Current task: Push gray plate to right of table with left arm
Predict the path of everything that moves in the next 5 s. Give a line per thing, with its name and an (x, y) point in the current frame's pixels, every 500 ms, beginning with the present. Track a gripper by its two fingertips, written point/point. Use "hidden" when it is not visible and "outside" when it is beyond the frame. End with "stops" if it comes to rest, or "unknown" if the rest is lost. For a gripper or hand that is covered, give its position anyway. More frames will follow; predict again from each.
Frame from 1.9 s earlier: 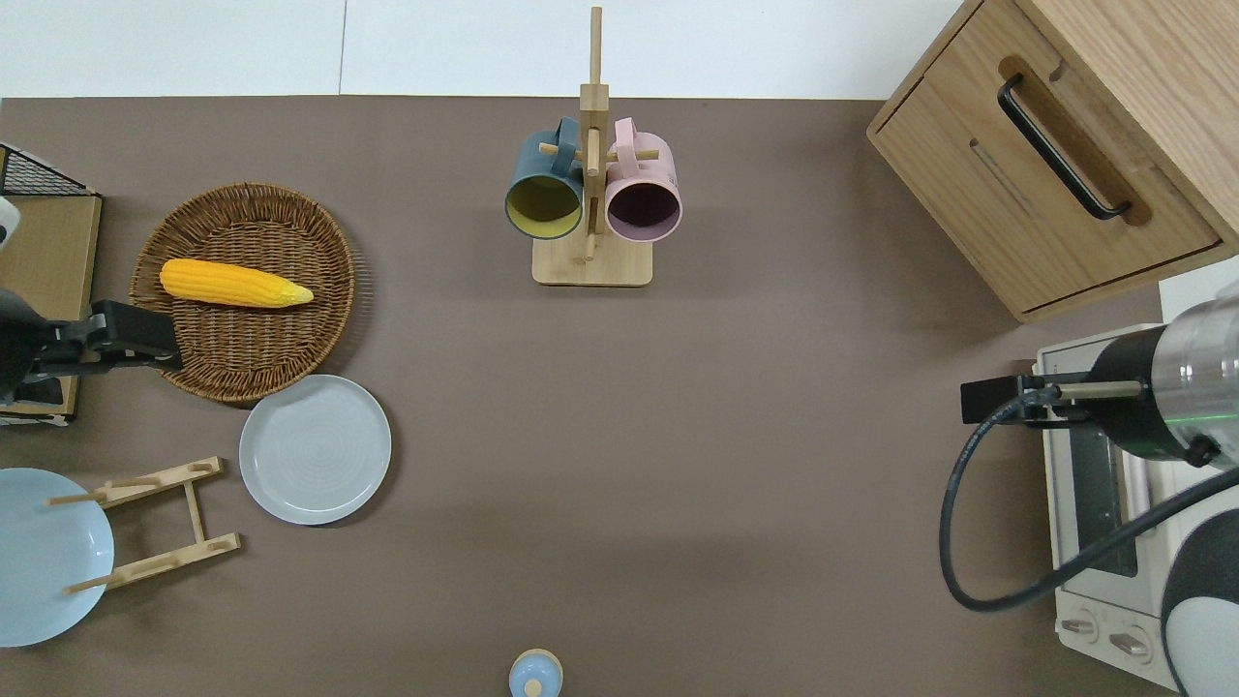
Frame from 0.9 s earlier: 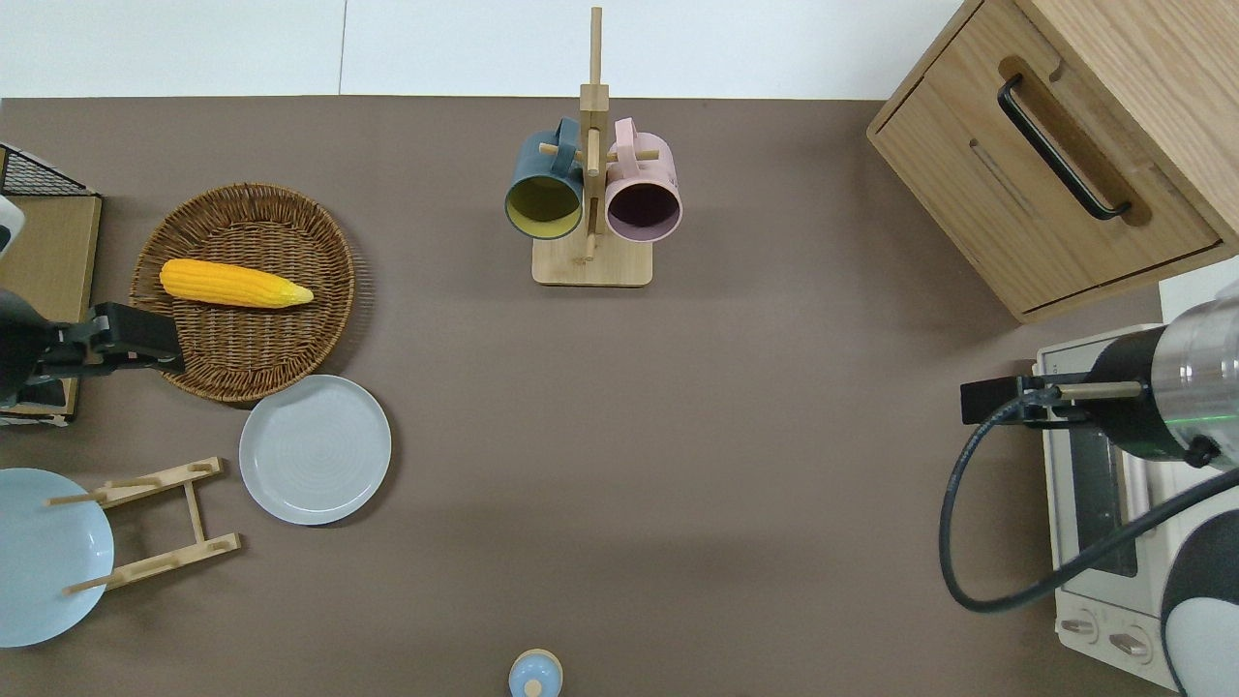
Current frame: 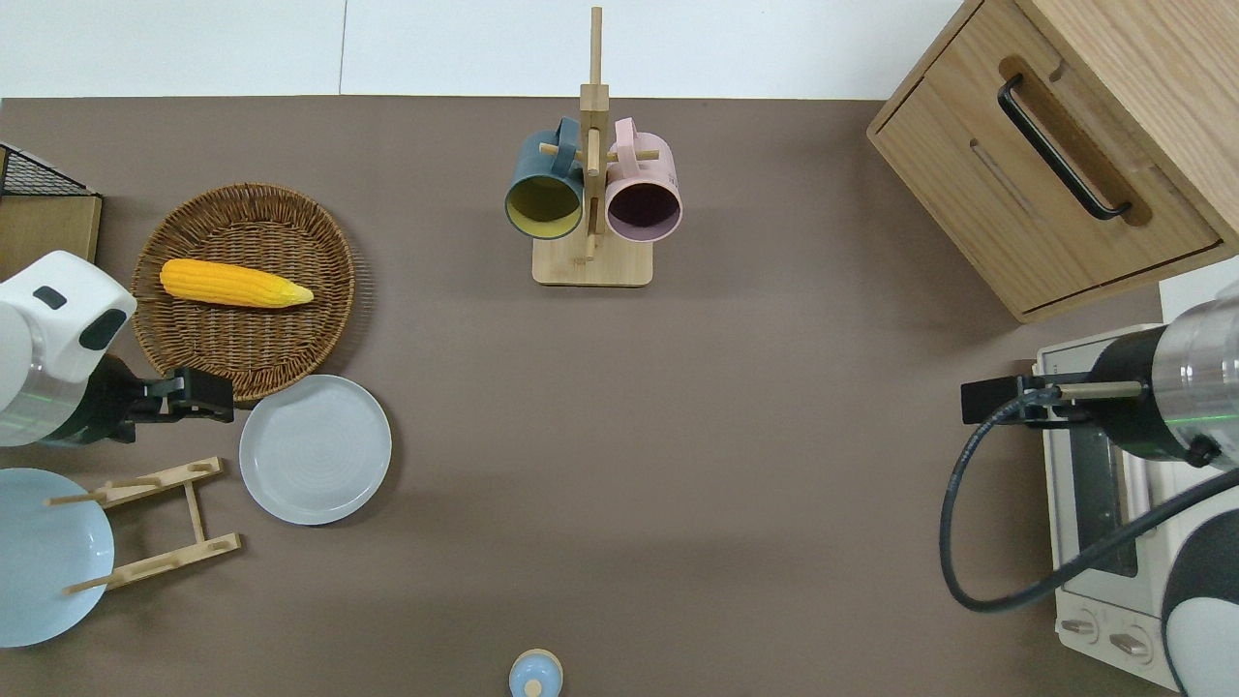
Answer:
gray plate: (316, 449) (316, 449) (316, 449) (316, 449) (316, 449) (317, 450) (319, 451) (321, 453) (330, 455) (344, 457) (395, 461)
robot's left gripper: (228, 414)/(136, 433) (240, 447)/(157, 466) (240, 465)/(173, 481) (257, 484)/(189, 504) (268, 490)/(207, 509) (271, 489)/(224, 502) (280, 481)/(244, 491) (271, 482)/(256, 486) (266, 479)/(263, 480) (277, 479)/(275, 480) (330, 479)/(328, 480)

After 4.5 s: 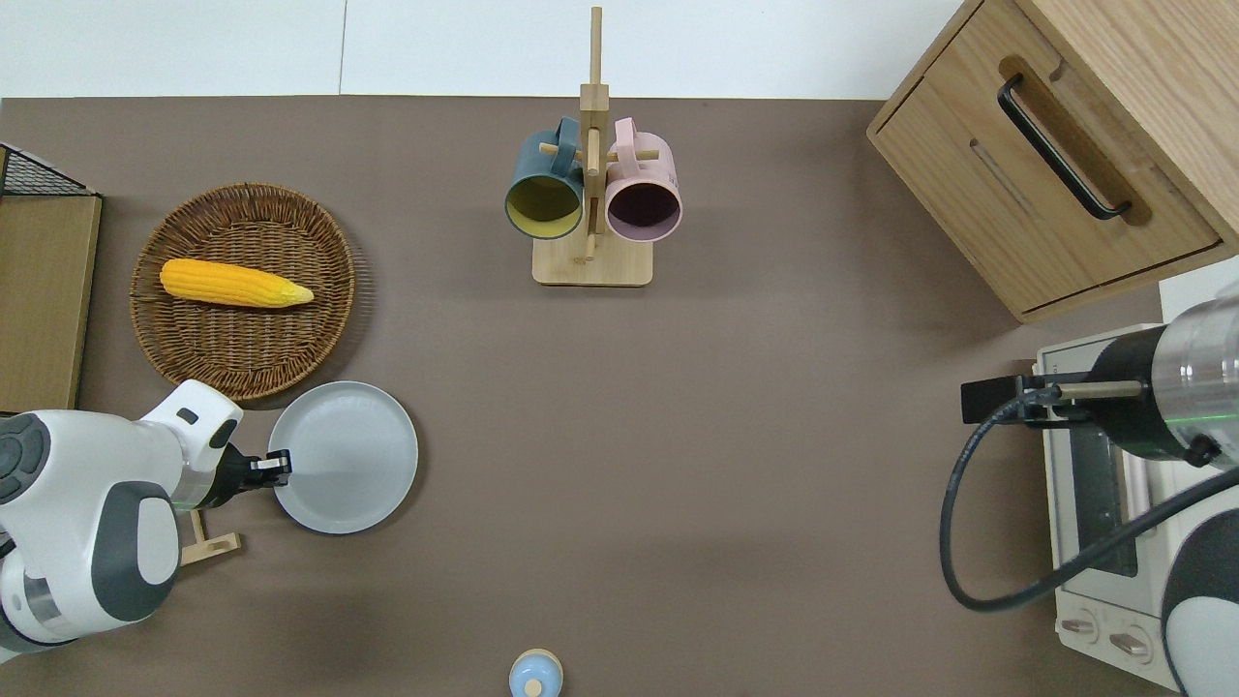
gray plate: (345, 457) (399, 461) (457, 461) (528, 465) (572, 468) (608, 470) (645, 467) (674, 461) (691, 460) stops
robot's left gripper: (280, 479)/(278, 480) (334, 479)/(332, 480) (396, 484)/(394, 485) (473, 493)/(471, 494) (517, 502)/(515, 503) (562, 513)/(560, 515) (591, 504)/(589, 505) (622, 501)/(620, 503) (639, 499)/(637, 501) (652, 490)/(628, 508) (646, 471)/(593, 513)

